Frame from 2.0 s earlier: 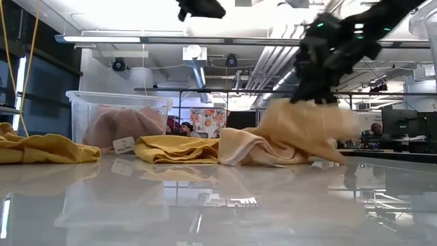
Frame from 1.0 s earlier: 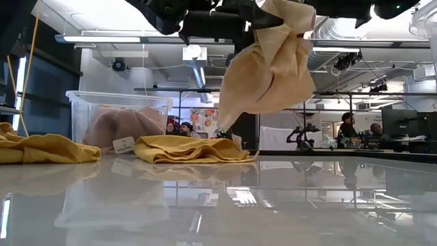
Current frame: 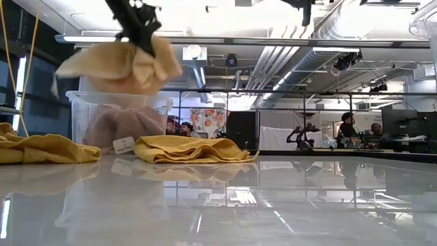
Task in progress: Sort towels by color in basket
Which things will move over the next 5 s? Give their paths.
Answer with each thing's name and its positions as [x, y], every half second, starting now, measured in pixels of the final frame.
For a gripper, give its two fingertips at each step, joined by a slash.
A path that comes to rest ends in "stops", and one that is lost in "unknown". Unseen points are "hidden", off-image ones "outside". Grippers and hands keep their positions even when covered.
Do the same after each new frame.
peach towel: [122, 70] [152, 92] [122, 110] [120, 110] [119, 115] [116, 121] [115, 121] [115, 121] [114, 121] [113, 118] [109, 124]
clear plastic bin: [119, 123] [119, 123] [114, 122] [113, 122] [113, 122] [109, 123] stops
pink towel: [124, 130] [123, 131] [117, 135] [116, 135] [115, 138] stops
robot's left gripper: [154, 58]/[154, 58] [166, 78]/[166, 78] [118, 108]/[122, 108] [120, 71]/[129, 67] [130, 114]/[132, 114] [124, 133]/[124, 133] [145, 85]/[146, 83] [186, 85]/[182, 88] [171, 110]/[170, 111] [154, 75]/[154, 75] [129, 121]/[130, 121]
robot's right gripper: outside outside outside outside outside/[273, 2] outside/[273, 5] outside/[273, 6] [273, 2]/[273, 8] [273, 2]/[273, 8] [273, 4]/[274, 10] [274, 14]/[275, 19]

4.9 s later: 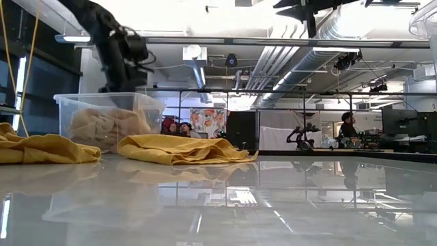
yellow towel: [185, 150] [185, 150] [185, 150] [185, 150] [194, 135] [182, 74] [124, 80] [113, 106] [112, 106] [116, 99] [123, 78]
robot's left gripper: [130, 116]/[130, 116] [111, 96]/[118, 95] [156, 70]/[155, 65] [191, 131]/[196, 128] [193, 160]/[193, 160] [180, 39]/[180, 39] [130, 68]/[130, 68] [110, 114]/[110, 114] [126, 82]/[131, 81] [138, 119]/[139, 119] [148, 45]/[148, 45]
robot's right gripper: [273, 8]/[274, 13] [280, 36]/[282, 40] [278, 35]/[280, 39] [282, 33]/[283, 38] [299, 21]/[300, 27] [301, 24]/[303, 28] [295, 26]/[297, 30] stops

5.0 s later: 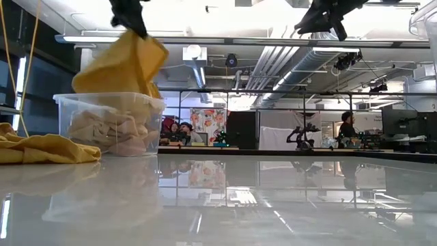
yellow towel: [122, 75] [111, 84] [109, 92] [109, 99] [109, 112] [109, 110] stops
yellow towel: [40, 147] [40, 147] [40, 147] [40, 147] [40, 147] [40, 147] [40, 147] [40, 147] [37, 150] [67, 121] [137, 76]
robot's left gripper: [146, 41]/[146, 41] [119, 45]/[119, 45] [128, 108]/[132, 107] [116, 76]/[124, 70] [104, 123]/[107, 123] [111, 78]/[117, 77] [74, 43]/[80, 37] outside outside [63, 119]/[63, 119] [155, 43]/[155, 43]
robot's right gripper: [295, 28]/[297, 32] [283, 37]/[286, 41] [283, 24]/[285, 28] [285, 21]/[287, 26] [285, 22]/[287, 26] [286, 24]/[288, 28] [283, 6]/[285, 9] stops

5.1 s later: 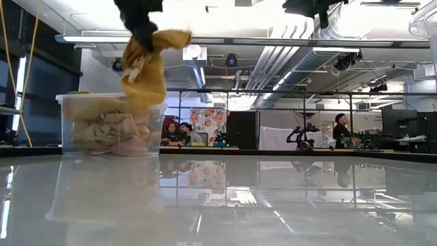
yellow towel: [147, 70] [124, 94] [122, 96] [117, 97] [116, 99] [117, 101] stops
robot's left gripper: [152, 49]/[152, 49] [114, 93]/[114, 93] [110, 94]/[112, 96] [119, 69]/[126, 68] [114, 120]/[117, 120] [115, 118]/[117, 118] [120, 70]/[124, 65] [139, 122]/[140, 122] [134, 87]/[134, 87] [107, 89]/[107, 89] [129, 124]/[129, 124]
robot's right gripper: [283, 7]/[284, 11] [283, 7]/[284, 11] [284, 9]/[286, 13] [285, 10]/[287, 14] [284, 11]/[286, 15] [285, 13]/[287, 17] [285, 14]/[287, 18] [285, 15]/[287, 19] [286, 18]/[288, 22] [286, 21]/[288, 25] [286, 22]/[289, 26]

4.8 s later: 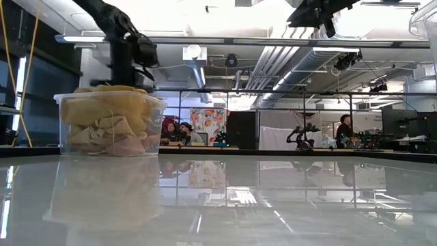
robot's left gripper: [121, 114]/[121, 114] [127, 114]/[127, 114] [127, 66]/[127, 66] [129, 105]/[129, 105] [142, 83]/[142, 83] [148, 56]/[148, 56] [150, 53]/[150, 53] [149, 54]/[149, 54] [156, 52]/[156, 52] [190, 21]/[190, 21] [191, 15]/[191, 15]
robot's right gripper: [286, 21]/[288, 25] [287, 24]/[289, 28] [297, 18]/[298, 23] [300, 17]/[301, 22] outside/[333, 3] outside [355, 16]/[355, 16] [341, 46]/[341, 46] [339, 73]/[339, 73] stops

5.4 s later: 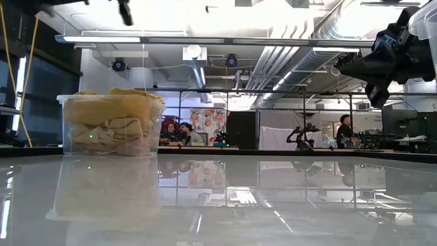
robot's left gripper: outside outside [108, 26]/[108, 26] [102, 52]/[102, 52] [99, 49]/[99, 49] stops
robot's right gripper: [340, 72]/[340, 72] [340, 72]/[340, 72] [340, 72]/[340, 72] [340, 72]/[340, 73] [340, 72]/[340, 73] [340, 72]/[340, 73] [340, 72]/[340, 72] [340, 72]/[340, 73] [345, 51]/[345, 51] [338, 73]/[338, 73] [338, 73]/[338, 73]

